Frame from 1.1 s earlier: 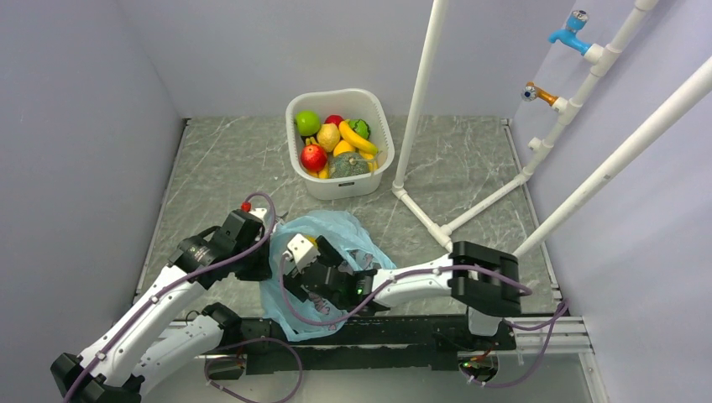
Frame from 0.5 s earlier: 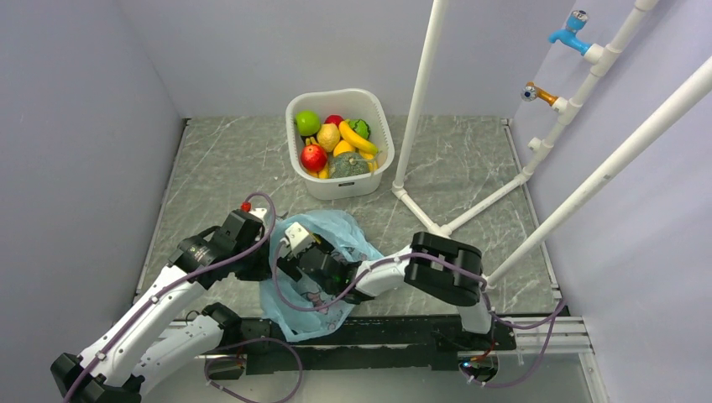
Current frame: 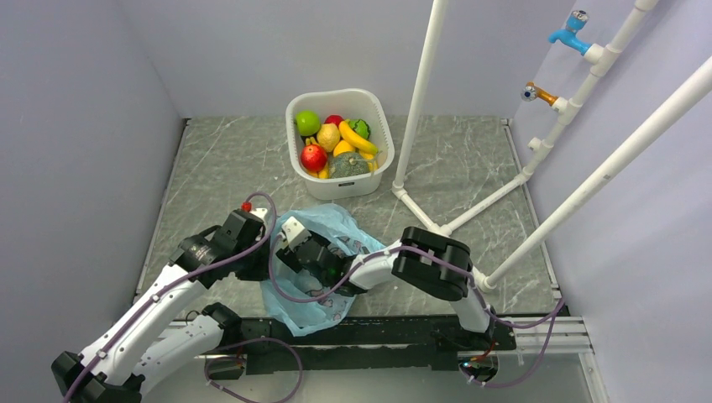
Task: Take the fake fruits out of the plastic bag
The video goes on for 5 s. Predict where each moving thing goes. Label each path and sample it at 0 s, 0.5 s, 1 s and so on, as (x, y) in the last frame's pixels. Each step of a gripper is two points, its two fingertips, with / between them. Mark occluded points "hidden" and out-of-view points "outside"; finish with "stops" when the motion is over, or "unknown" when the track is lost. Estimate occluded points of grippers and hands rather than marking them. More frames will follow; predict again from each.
yellow fake pear: hidden (301, 240) (301, 256) (301, 272) (291, 291) (280, 316) (285, 296) (280, 238) (270, 232) (302, 212) hidden
light blue plastic bag: (317, 268) (318, 269) (317, 270) (316, 270) (316, 271) (311, 273) (309, 275) (308, 267) (304, 250) (304, 245) (292, 245)
robot's left gripper: (271, 274)/(271, 274) (271, 274)/(271, 274) (271, 274)/(271, 274) (271, 275)/(271, 275) (271, 275)/(271, 275) (271, 274)/(271, 274) (270, 274)/(270, 274) (271, 274)/(271, 274) (268, 259)/(268, 259) (266, 250)/(266, 250) (263, 257)/(263, 257)
robot's right gripper: (289, 250)/(307, 232) (296, 251)/(313, 234) (311, 286)/(325, 267) (300, 297)/(309, 274) (286, 303)/(291, 279) (276, 335)/(276, 316) (286, 328)/(287, 307) (272, 229)/(279, 222) (263, 222)/(260, 225) (300, 227)/(304, 222) (320, 162)/(345, 154)

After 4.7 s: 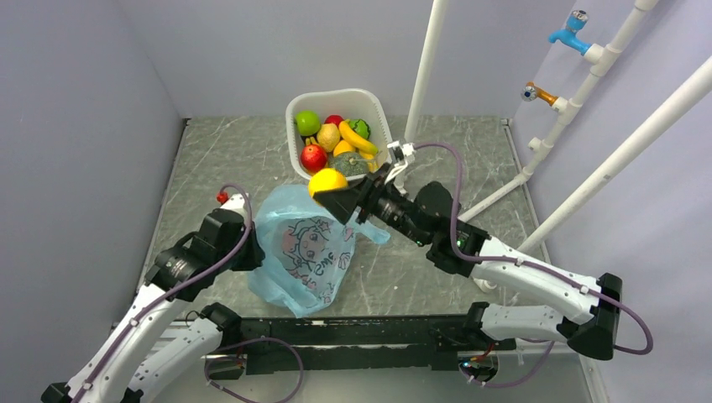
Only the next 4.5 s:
yellow fake pear: (327, 185) hidden hidden (332, 144) stops
light blue plastic bag: (305, 248) (282, 243) (267, 238) (276, 236) (286, 236) (323, 228) (327, 232) (319, 236) stops
robot's left gripper: (263, 254)/(263, 254) (246, 254)/(246, 254) (235, 251)/(235, 251) (271, 258)/(271, 258) (288, 266)/(288, 266) (312, 246)/(315, 247) (291, 245)/(320, 248) (243, 230)/(274, 232) (190, 229)/(213, 238) (182, 231)/(206, 239)
robot's right gripper: (316, 193)/(331, 185) (322, 157)/(346, 149) (322, 147)/(344, 140) (324, 147)/(348, 140) (325, 151)/(353, 141) (371, 155)/(406, 149) (399, 189)/(433, 183) (432, 203)/(466, 198) (455, 210)/(488, 202) (459, 213)/(492, 204)

